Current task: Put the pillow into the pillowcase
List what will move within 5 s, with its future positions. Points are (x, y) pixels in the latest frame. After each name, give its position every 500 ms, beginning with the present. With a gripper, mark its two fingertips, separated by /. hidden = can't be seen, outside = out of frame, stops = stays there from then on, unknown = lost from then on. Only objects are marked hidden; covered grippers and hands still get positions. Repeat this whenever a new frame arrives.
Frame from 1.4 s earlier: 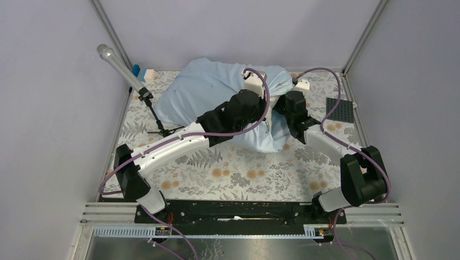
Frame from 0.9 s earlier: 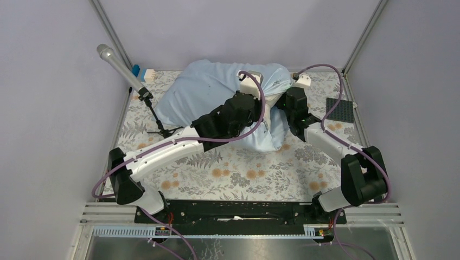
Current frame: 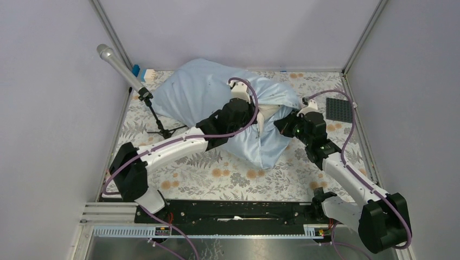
robot's left gripper: (255, 108)/(256, 109) (260, 131)/(262, 131) (260, 130)/(261, 130) (260, 130)/(261, 130) (260, 130)/(261, 130) (260, 130)/(261, 130) (257, 127)/(259, 127) (258, 130)/(260, 130) (261, 137)/(271, 141) (275, 132)/(288, 140) (271, 131)/(272, 131)
robot's right gripper: (275, 122)/(275, 122) (278, 145)/(278, 145) (279, 143)/(282, 145) (268, 139)/(274, 142) (268, 139)/(275, 142) (269, 144)/(274, 146) (281, 140)/(281, 140) (289, 138)/(289, 138) (291, 138)/(291, 138) (292, 141)/(292, 141) (293, 153)/(293, 153)

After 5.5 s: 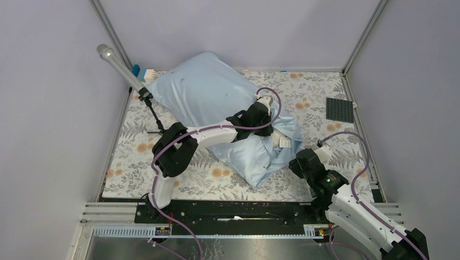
robot's left gripper: (271, 130)/(271, 130) (271, 130)/(272, 130) (271, 130)/(272, 130) (273, 131)/(273, 131) (270, 130)/(275, 131) (260, 126)/(268, 129) (258, 139)/(267, 142) (270, 116)/(271, 116) (266, 128)/(266, 128) (238, 127)/(238, 127) (241, 126)/(242, 126)
robot's right gripper: (290, 162)/(294, 165) (292, 139)/(302, 145) (289, 144)/(295, 147) (294, 116)/(294, 116) (284, 117)/(284, 117) (283, 122)/(283, 122) (283, 124)/(283, 124) (276, 129)/(276, 129) (265, 106)/(265, 106) (267, 112)/(271, 116) (270, 136)/(277, 139)

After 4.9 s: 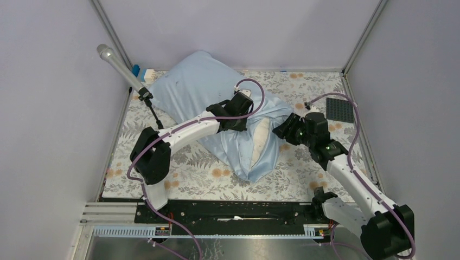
robot's left gripper: (241, 126)/(242, 126) (243, 126)/(243, 126) (244, 126)/(244, 126) (249, 124)/(250, 124) (250, 127)/(250, 127) (251, 130)/(251, 130) (243, 128)/(243, 128) (265, 117)/(265, 117) (272, 122)/(272, 122) (270, 117)/(271, 118) (272, 117)/(272, 117)
robot's right gripper: (273, 130)/(280, 133) (263, 155)/(269, 157) (260, 153)/(266, 155) (263, 162)/(263, 162) (258, 143)/(258, 143) (266, 150)/(266, 150) (268, 142)/(268, 142) (259, 131)/(259, 131) (263, 128)/(269, 130) (275, 126)/(285, 130) (279, 123)/(280, 123)

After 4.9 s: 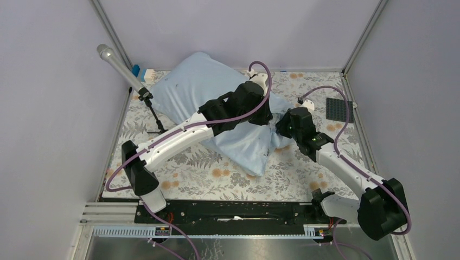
light blue pillowcase: (222, 112) (222, 111) (223, 113) (225, 114) (226, 115) (228, 116) (230, 116) (233, 116) stops
robot's left gripper: (272, 117)/(272, 117) (278, 124)/(278, 124) (286, 124)/(286, 124) (285, 135)/(285, 136) (286, 144)/(287, 145) (281, 155)/(290, 158) (252, 171)/(263, 177) (248, 180)/(260, 187) (252, 150)/(272, 161) (225, 120)/(249, 124) (214, 120)/(238, 121)
robot's right gripper: (277, 124)/(280, 125) (286, 97)/(286, 97) (281, 104)/(289, 110) (300, 119)/(312, 127) (316, 111)/(324, 121) (309, 112)/(318, 122) (313, 115)/(313, 115) (320, 116)/(320, 116) (323, 93)/(336, 107) (300, 97)/(315, 105) (291, 108)/(306, 116)

